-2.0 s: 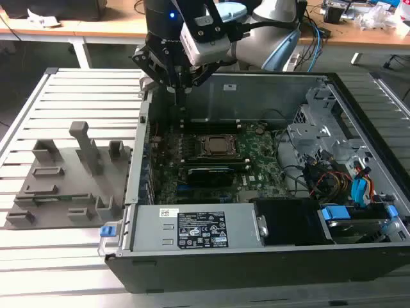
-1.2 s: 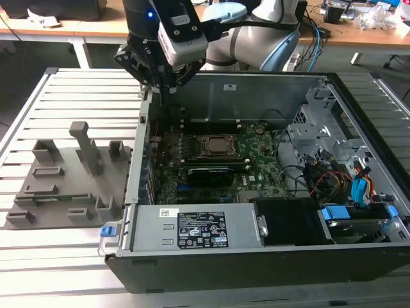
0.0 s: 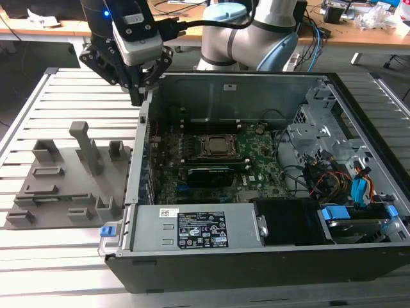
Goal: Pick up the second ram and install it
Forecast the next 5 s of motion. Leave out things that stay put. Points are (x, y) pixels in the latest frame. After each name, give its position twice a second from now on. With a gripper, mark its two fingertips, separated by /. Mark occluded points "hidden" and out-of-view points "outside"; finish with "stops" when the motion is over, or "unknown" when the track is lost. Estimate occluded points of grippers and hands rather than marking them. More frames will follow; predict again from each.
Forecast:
gripper: (135, 112)/(135, 112) (127, 113)/(126, 113) (118, 113)/(117, 113) (109, 113)/(109, 113) (100, 113)/(100, 113) (90, 113)/(89, 113) (74, 114)/(74, 114) (64, 114)/(64, 114) (54, 114)/(54, 114) (47, 114)/(47, 114) (37, 115)/(36, 115)

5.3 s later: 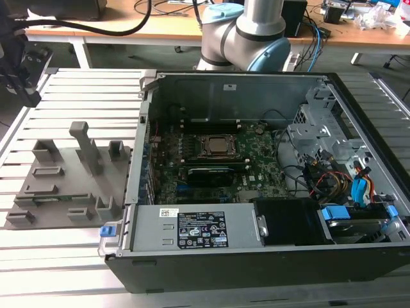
gripper: (35, 116)/(35, 115) (33, 120)/(33, 120) (32, 122)/(31, 122) stops

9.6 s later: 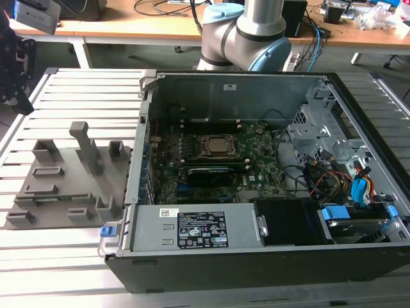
gripper: (28, 123)/(28, 124) (28, 123)/(28, 124) (28, 123)/(28, 124) (28, 124)/(27, 124) (30, 119)/(25, 128) (31, 120)/(25, 129) (32, 123)/(27, 132) (34, 126)/(28, 135) (35, 129)/(30, 138) (37, 131)/(31, 140) (38, 133)/(33, 142)

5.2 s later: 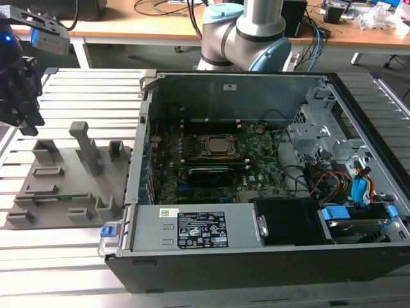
gripper: (39, 135)/(33, 144) (40, 137)/(35, 146) (41, 139)/(36, 148) (42, 141)/(37, 150) (44, 143)/(39, 152) (45, 145)/(40, 154) (46, 147)/(41, 156) (47, 149)/(42, 158) (47, 150)/(43, 159) (48, 151)/(44, 160) (49, 153)/(45, 162)

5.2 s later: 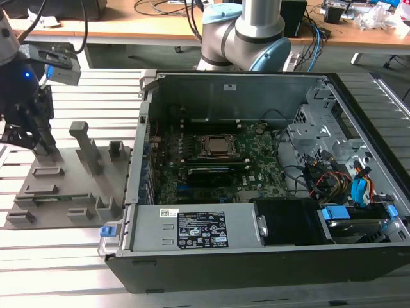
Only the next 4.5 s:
gripper: (50, 154)/(45, 163) (51, 157)/(47, 165) (52, 158)/(48, 167) (53, 160)/(49, 168) (54, 162)/(50, 171) (54, 170)/(50, 179) (54, 175)/(51, 184) (55, 177)/(52, 186) (56, 178)/(53, 187) (58, 182)/(55, 191)

